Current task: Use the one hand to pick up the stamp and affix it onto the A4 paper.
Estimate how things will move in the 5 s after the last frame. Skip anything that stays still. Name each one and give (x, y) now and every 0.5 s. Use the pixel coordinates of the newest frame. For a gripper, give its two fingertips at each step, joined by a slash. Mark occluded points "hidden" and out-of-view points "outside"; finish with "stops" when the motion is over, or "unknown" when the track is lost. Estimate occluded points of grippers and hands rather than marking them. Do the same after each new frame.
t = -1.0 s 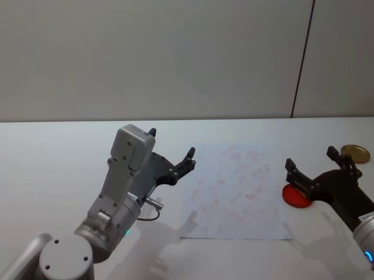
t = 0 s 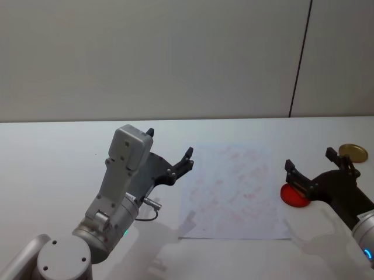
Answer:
wooden block stamp: (303, 185) (303, 185) (303, 185) (303, 185) (298, 180) (290, 172) (282, 165) (261, 167) (244, 179) (236, 189) (238, 189)
right gripper: (288, 162)/(329, 149) (294, 169)/(332, 158) (295, 177)/(330, 167) (293, 184)/(324, 175) (289, 182)/(315, 174) (283, 175)/(303, 168) (277, 167)/(292, 162) (258, 170)/(269, 165) (241, 181)/(252, 177) (233, 191)/(244, 186) (234, 190)/(246, 185)

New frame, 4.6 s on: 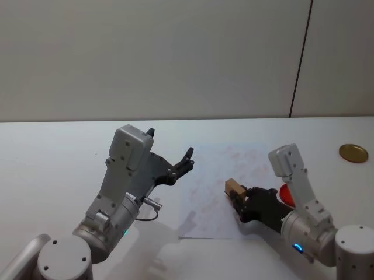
wooden block stamp: (235, 191) (238, 188) (242, 185) (245, 183) (270, 176) (294, 169) (302, 179) (305, 184) (307, 188) (307, 189) (306, 192)
right gripper: (231, 192)/(243, 187) (235, 190)/(247, 185) (238, 187)/(250, 183) (241, 185)/(254, 180) (266, 178)/(278, 174) (290, 172)/(303, 167) (298, 182)/(310, 177) (301, 187)/(314, 182) (299, 189)/(318, 180) (293, 186)/(324, 171) (293, 166)/(330, 152)

